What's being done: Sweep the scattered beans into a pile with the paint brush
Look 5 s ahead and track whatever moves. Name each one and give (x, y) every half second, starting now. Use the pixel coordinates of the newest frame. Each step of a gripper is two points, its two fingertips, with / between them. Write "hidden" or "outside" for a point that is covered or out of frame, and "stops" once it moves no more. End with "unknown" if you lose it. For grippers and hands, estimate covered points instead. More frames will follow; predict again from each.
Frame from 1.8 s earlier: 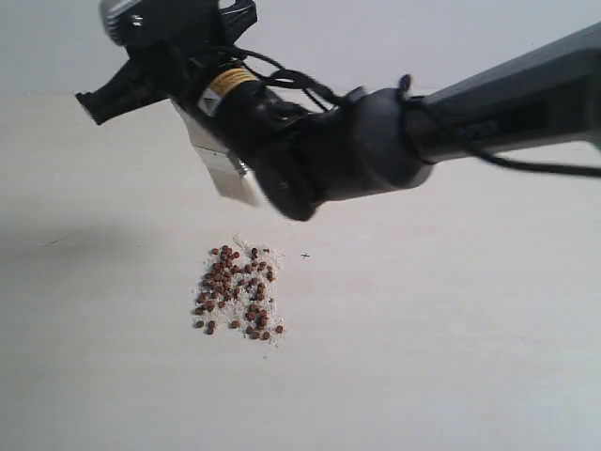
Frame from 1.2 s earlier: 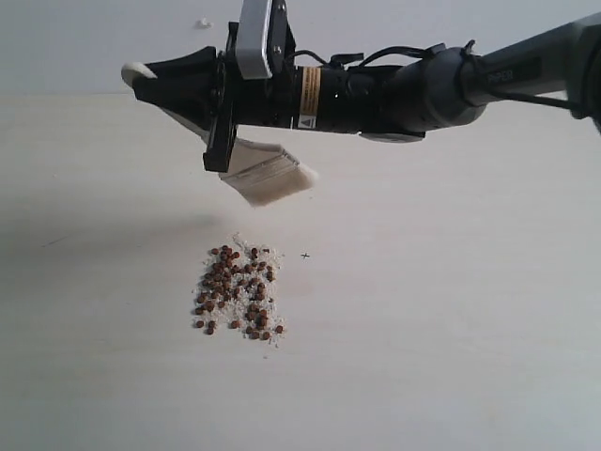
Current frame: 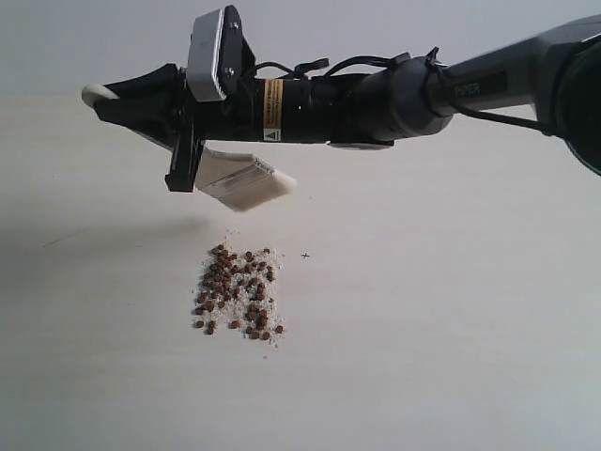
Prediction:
wooden paint brush: (211, 163) (212, 186) (210, 189) (204, 158) (203, 190) (185, 167) (138, 213) (99, 285) (114, 296) (146, 289) (172, 270)
robot's right gripper: (95, 112)/(98, 102) (113, 143)/(116, 133) (101, 158)/(104, 148) (92, 93)/(96, 82) (90, 136)/(94, 126) (68, 145)/(71, 134) (4, 68)/(11, 60) outside (31, 170)/(44, 164) (52, 167)/(65, 161) (113, 155)/(125, 153)

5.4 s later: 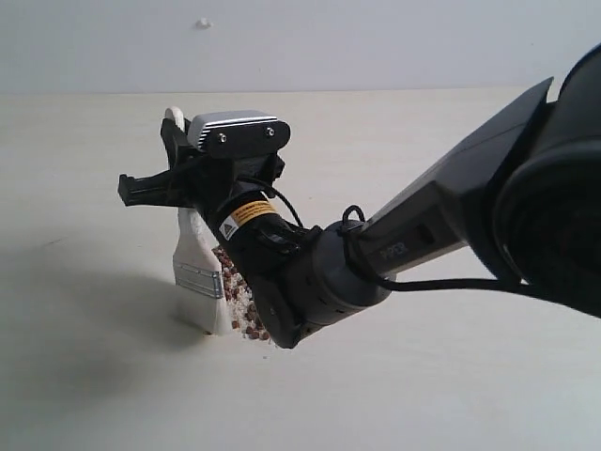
wooden paint brush: (195, 252) (174, 249) (165, 261) (186, 273) (194, 263) (165, 260) (163, 247) (158, 231) (161, 216) (190, 221) (183, 207)
robot's right gripper: (164, 129)/(175, 128) (150, 119)/(161, 118) (50, 154)/(63, 149) (160, 147)/(172, 145) (167, 132)/(179, 129) (89, 122)/(104, 118) (93, 136)/(107, 132) (118, 93)/(131, 92) (113, 103)/(126, 102) (171, 103)/(182, 102) (130, 83)/(143, 81)

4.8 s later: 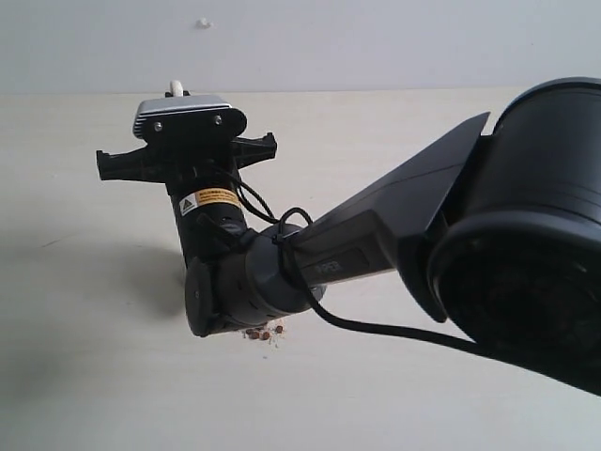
wooden paint brush: (195, 219) (165, 190) (134, 193) (136, 212) (161, 227) (185, 191) (268, 143) (269, 243) (254, 284) (257, 287) (243, 263)
robot's right gripper: (169, 101)/(180, 101) (131, 63)/(144, 62) (15, 81)/(27, 74) (38, 96)/(45, 91) (25, 166)/(30, 157) (10, 110)/(15, 103) outside (117, 191)/(119, 183) (115, 217)/(118, 207) (130, 239)/(133, 230) (120, 201)/(124, 191)

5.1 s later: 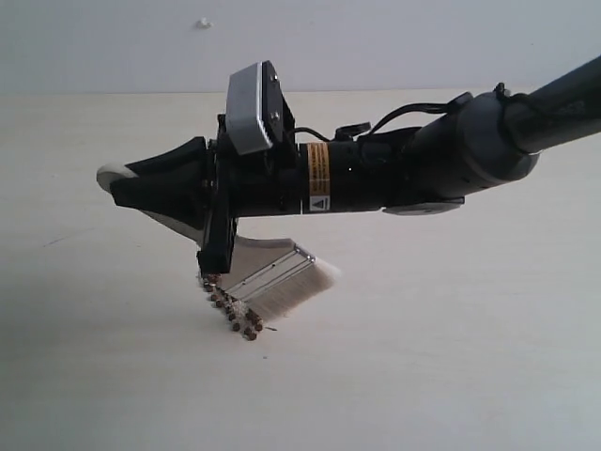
wooden paint brush: (239, 257) (256, 250) (262, 271) (245, 253) (239, 228) (247, 222) (254, 215) (266, 241) (268, 262) (252, 240) (340, 195)
robot's right gripper: (111, 192)/(115, 181) (112, 197)/(115, 186) (132, 228)/(135, 218) (118, 206)/(121, 195) (96, 157)/(100, 145) (144, 223)/(148, 213) (111, 178)/(116, 168) (146, 191)/(151, 183) (142, 201)/(147, 193) (124, 162)/(130, 153) (207, 122)/(214, 114)

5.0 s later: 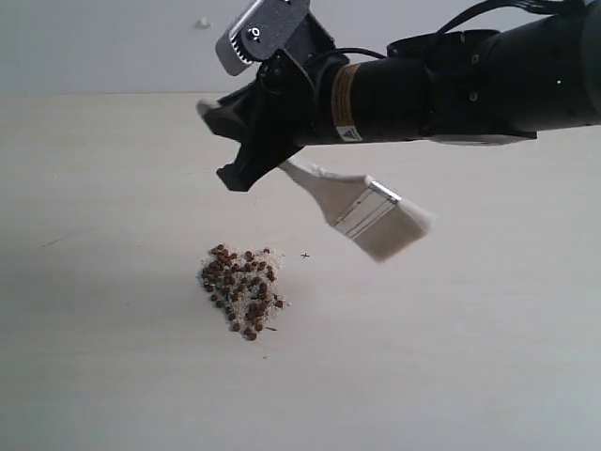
wooden paint brush: (340, 195) (394, 182) (449, 169) (471, 171) (445, 195) (436, 242) (440, 292) (445, 297) (450, 302) (454, 306) (454, 306)
robot's right gripper: (207, 122)/(214, 114) (360, 92)/(369, 89) (385, 70)/(394, 68) (441, 82)/(451, 85) (383, 125)/(392, 129) (374, 168)/(381, 173) (395, 209)/(403, 213) (401, 200)/(409, 204) (410, 197)/(436, 207) (520, 114)/(526, 115) (594, 144)/(594, 144)

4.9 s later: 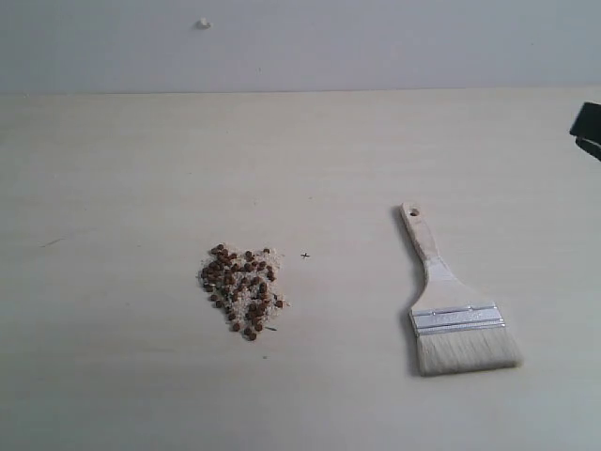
robot's right gripper: (583, 133)/(583, 133) outside outside outside outside outside outside stops

